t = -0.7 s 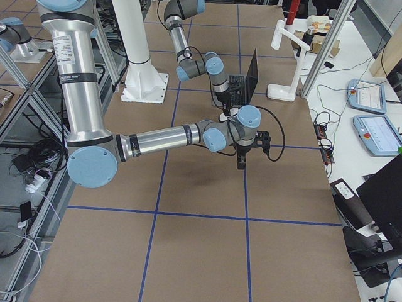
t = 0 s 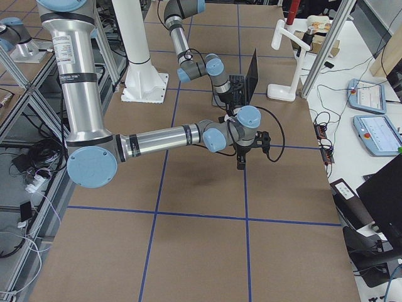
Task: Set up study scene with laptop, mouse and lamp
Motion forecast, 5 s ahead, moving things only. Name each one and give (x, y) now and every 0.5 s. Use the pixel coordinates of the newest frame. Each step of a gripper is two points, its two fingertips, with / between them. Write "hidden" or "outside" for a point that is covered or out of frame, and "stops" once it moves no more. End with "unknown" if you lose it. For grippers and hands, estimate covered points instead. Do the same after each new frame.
robot's left gripper: (233, 111)/(233, 118) (234, 109)/(233, 119) (235, 106)/(235, 116) (232, 89)/(231, 97) (237, 57)/(234, 63) (238, 30)/(235, 36) (240, 16)/(237, 21) (240, 14)/(237, 19) (237, 12)/(235, 17) stops
robot's right gripper: (239, 150)/(239, 167) (239, 149)/(239, 167) (239, 150)/(240, 167) (241, 151)/(241, 168) (243, 150)/(244, 167) (245, 151)/(246, 168) (240, 152)/(241, 169) (234, 154)/(235, 172) (230, 159)/(230, 176) stops

